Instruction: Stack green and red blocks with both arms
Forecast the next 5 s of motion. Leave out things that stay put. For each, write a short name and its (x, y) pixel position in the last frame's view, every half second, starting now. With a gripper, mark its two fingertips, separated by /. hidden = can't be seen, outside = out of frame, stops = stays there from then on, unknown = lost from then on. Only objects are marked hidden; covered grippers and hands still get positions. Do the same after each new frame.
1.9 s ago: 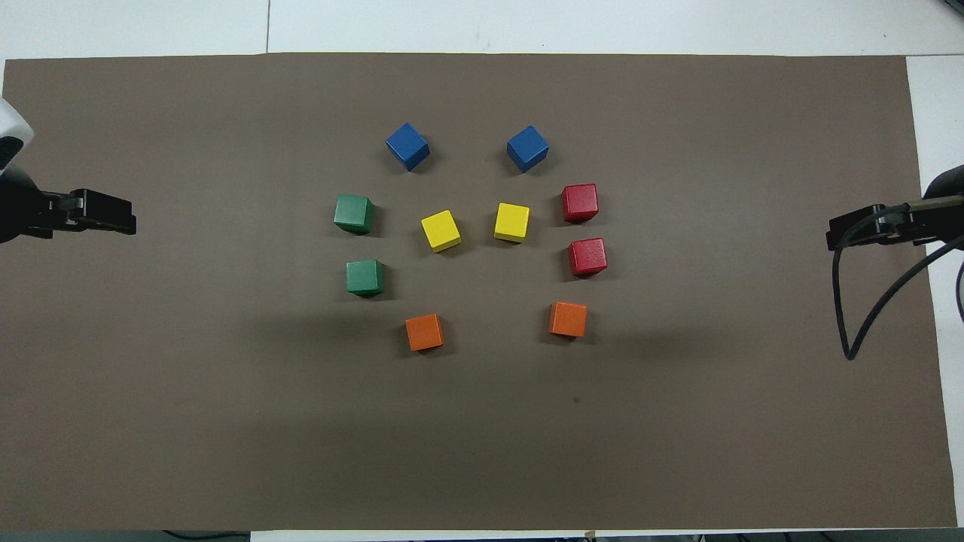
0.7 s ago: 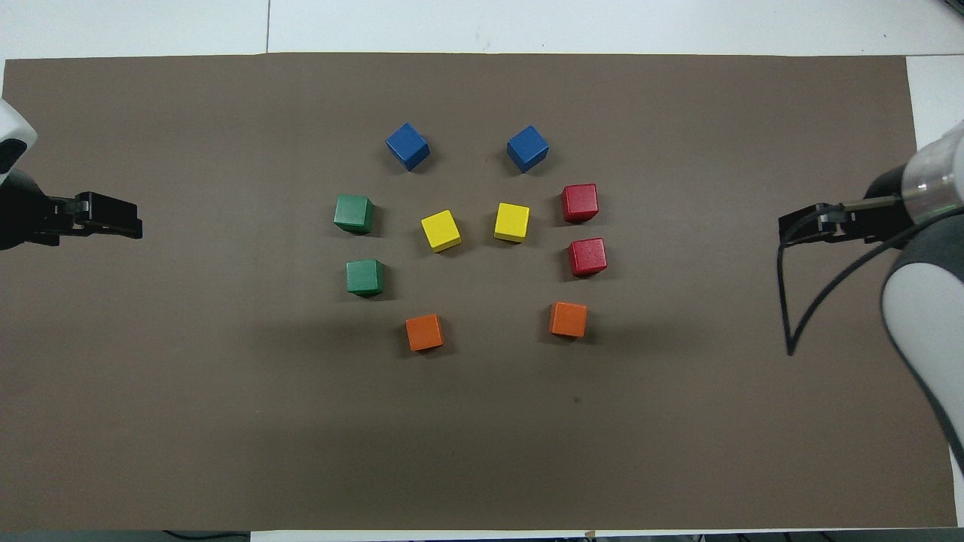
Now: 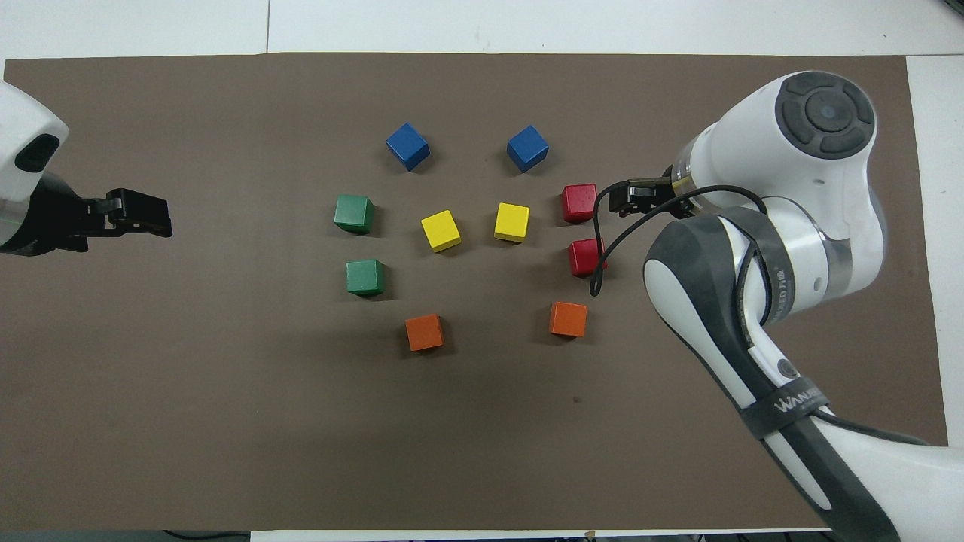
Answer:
green block: (364, 277) (364, 277) (364, 277) (364, 277) (364, 277) (364, 277) hidden (380, 273) (300, 249) (137, 264) (119, 288)
red block: (587, 257) (587, 257) (587, 257) (587, 257) (587, 257) (587, 257) (676, 212) (761, 205) (762, 221) (758, 229) (754, 232)
robot's left gripper: (163, 226)/(84, 241) (220, 238)/(143, 249) (321, 263)/(255, 264) (366, 276)/(308, 274) (380, 276)/(325, 278) (390, 275)/(338, 279) (398, 281)/(349, 284) (388, 280)/(359, 282) (322, 250)/(289, 257) (149, 269)/(113, 273) (140, 300)/(108, 300)
robot's right gripper: (687, 210)/(625, 208) (641, 220)/(581, 219) (629, 242)/(573, 242) (623, 243)/(568, 243) (612, 240)/(560, 240) (601, 246)/(570, 246) (685, 199)/(649, 199) (788, 191)/(753, 192) (776, 211)/(744, 212) (775, 218)/(743, 219) (770, 219)/(738, 220)

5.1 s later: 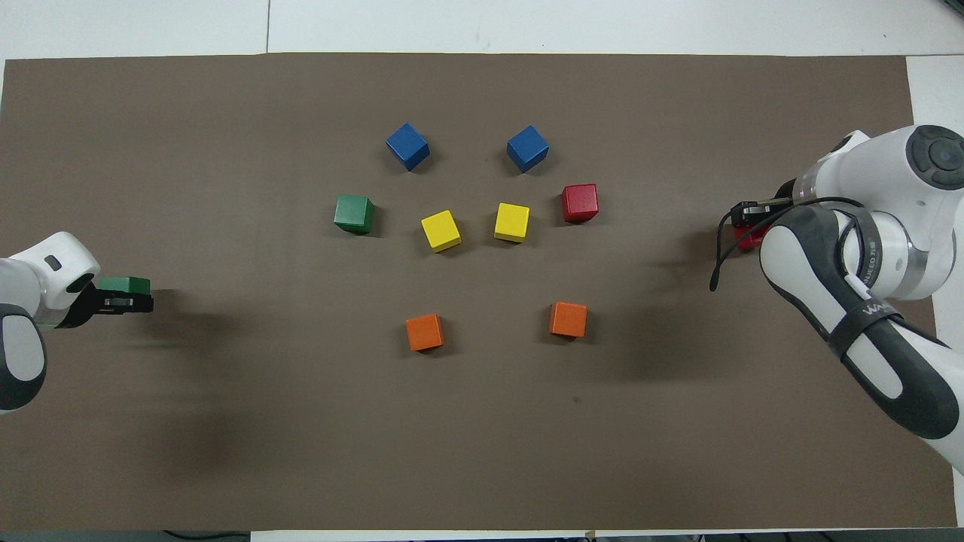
green block: (123, 292) (139, 299) stops
green block: (354, 214) (354, 214) (354, 214) (354, 214) (354, 214) (354, 214) (354, 214) (354, 214) (357, 215) (336, 214) (231, 206)
robot's left gripper: (145, 302)/(113, 302) (157, 307)/(126, 306) (159, 308)/(129, 308) (151, 299)/(98, 295) (171, 221)/(107, 217) (321, 205)/(262, 193) (370, 212)/(319, 198) (373, 211)/(323, 197) (380, 218)/(332, 206) (367, 217)/(338, 211) (255, 208)/(219, 204)
robot's right gripper: (769, 219)/(738, 220) (765, 219)/(735, 220) (765, 219)/(734, 220) (774, 220)/(730, 221) (822, 213)/(762, 216) (781, 178)/(711, 184) (678, 173)/(612, 177) (645, 168)/(584, 169) (625, 165)/(567, 166) (614, 184)/(560, 186) (608, 197)/(556, 200)

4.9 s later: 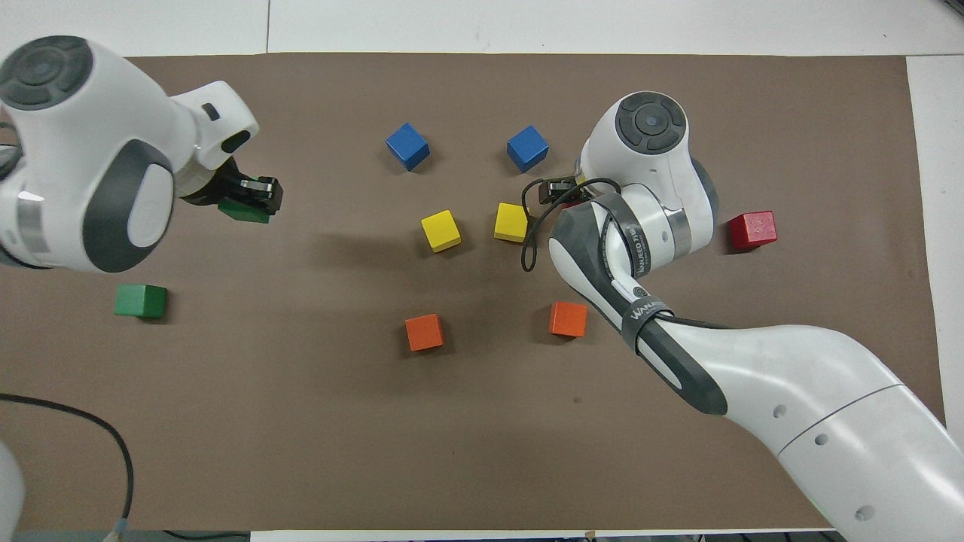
green block: (246, 202) (112, 241) (74, 287) (94, 308) (105, 306) (112, 304) (120, 301) stops
red block: (580, 202) (580, 202) hidden (730, 201) (776, 220) (773, 222) (770, 224) stops
robot's left gripper: (271, 205)/(236, 201) (137, 249)/(102, 241) (96, 301)/(63, 294) (116, 309)/(83, 307) (130, 310)/(97, 309) (137, 305)/(105, 307) (139, 301)/(107, 303) (151, 300)/(109, 299) (150, 301)/(94, 299) (114, 281)/(54, 279) (94, 227)/(23, 231)
robot's right gripper: (608, 197)/(556, 199) (602, 200)/(560, 202) (620, 194)/(587, 193) (760, 198)/(722, 201) (812, 219)/(776, 221) (808, 211)/(774, 213) (788, 213)/(756, 215) (783, 222)/(751, 223) stops

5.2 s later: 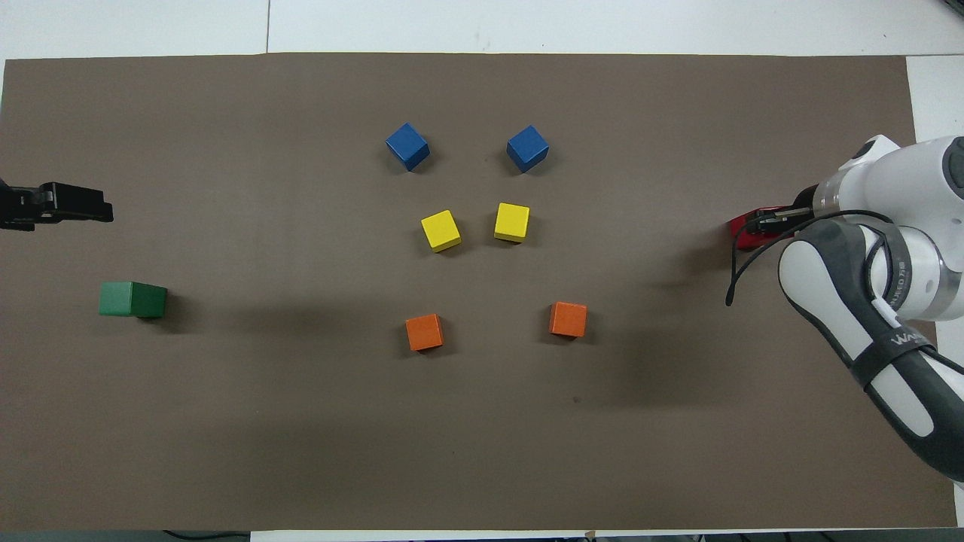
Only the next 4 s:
robot's left gripper: (101, 211)/(27, 221) (84, 220)/(4, 231) (84, 221)/(5, 232) (85, 228)/(6, 239) (86, 246)/(7, 257) stops
robot's right gripper: (783, 224)/(751, 226) (783, 224)/(751, 226) (792, 219)/(746, 223) (800, 219)/(745, 223) (842, 213)/(778, 219) (888, 264)/(812, 273) (900, 257)/(823, 266) (900, 245)/(822, 255) (899, 248)/(822, 257)

